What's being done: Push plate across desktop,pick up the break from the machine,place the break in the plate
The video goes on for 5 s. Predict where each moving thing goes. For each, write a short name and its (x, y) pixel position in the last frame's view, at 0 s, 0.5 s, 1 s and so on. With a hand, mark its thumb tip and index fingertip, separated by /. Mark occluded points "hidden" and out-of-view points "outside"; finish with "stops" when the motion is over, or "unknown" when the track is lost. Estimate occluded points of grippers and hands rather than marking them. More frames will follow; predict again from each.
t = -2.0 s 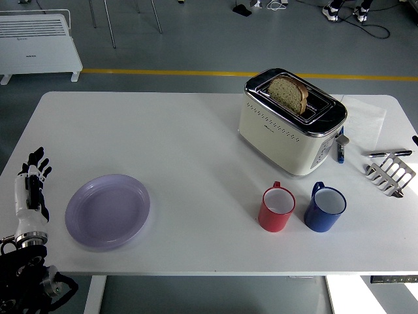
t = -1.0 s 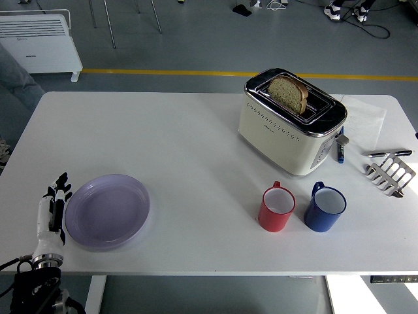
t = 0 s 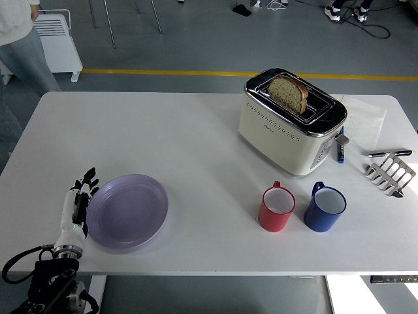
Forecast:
purple plate: (127, 211) (148, 215) (153, 217) (153, 217) (153, 217) (156, 219) (162, 222) (170, 225) (177, 229) (182, 230) (187, 234)
left robot hand: (87, 175)/(94, 168) (109, 174)/(117, 167) (121, 172)/(129, 165) (114, 169)/(122, 162) (113, 172)/(121, 166) (118, 175)/(127, 169) (125, 175)/(134, 170) (132, 177)/(142, 172) (141, 175)/(153, 171) (145, 175)/(157, 172) (151, 176)/(164, 174)

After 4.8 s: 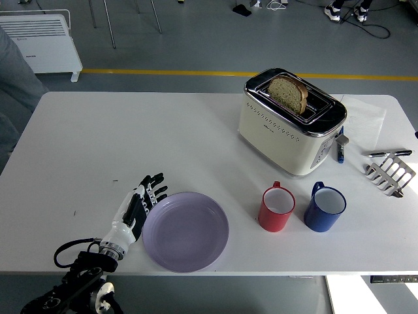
left robot hand: (149, 176)/(162, 173) (155, 175)/(168, 174) (139, 168)/(152, 164) (98, 157)/(111, 151) (69, 150)/(81, 143) (70, 148)/(83, 142) (74, 148)/(86, 142) stops
right robot hand: outside outside outside (401, 76)/(404, 60) (355, 58)/(370, 32) (303, 59)/(316, 27) (277, 73)/(284, 44) (278, 87)/(285, 65) (282, 93)/(291, 74) (284, 93)/(291, 77) (288, 89)/(291, 78)

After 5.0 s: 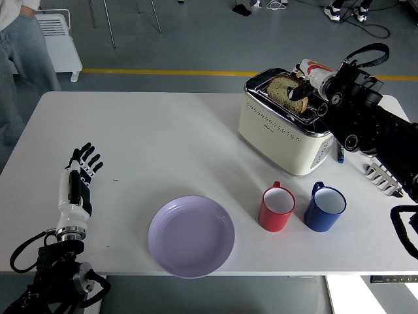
slice of bread: (287, 99) (286, 96) (283, 83) (282, 72) (282, 59) (264, 68) (225, 120) (220, 168) (207, 195) (195, 208) (193, 211)
left robot hand: (77, 149)/(89, 143) (76, 149)/(89, 143) (77, 155)/(90, 149) (77, 159)/(91, 153) (76, 158)/(89, 152) (74, 156)/(87, 150) (72, 156)/(86, 150) (71, 156)/(84, 149) (63, 156)/(77, 150) (53, 157)/(66, 151) (50, 159)/(63, 152)
right robot hand: (288, 89)/(291, 78) (286, 86)/(287, 75) (278, 70)/(278, 59) (273, 55)/(273, 46) (275, 40)/(274, 30) (259, 45)/(257, 36) (223, 96)/(221, 85) (217, 145)/(215, 133) (203, 170)/(201, 160) (193, 182)/(191, 172) (192, 189)/(190, 178)

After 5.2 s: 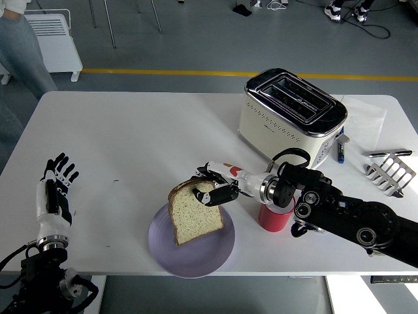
left robot hand: (51, 160)/(64, 153) (53, 161)/(66, 154) (52, 158)/(65, 152) (54, 158)/(67, 151) (54, 160)/(67, 154) (37, 146)/(52, 139) (10, 129)/(26, 119) (6, 105)/(29, 99) (25, 99)/(48, 98) (19, 101)/(42, 100) (16, 112)/(40, 110)
right robot hand: (194, 190)/(192, 179) (196, 195)/(187, 182) (195, 184)/(185, 162) (192, 176)/(184, 154) (193, 88)/(187, 60) (382, 30)/(363, 1) (417, 75)/(412, 58) (417, 100)/(415, 86) (417, 107)/(417, 95) (417, 118)/(417, 108) (417, 124)/(416, 114)

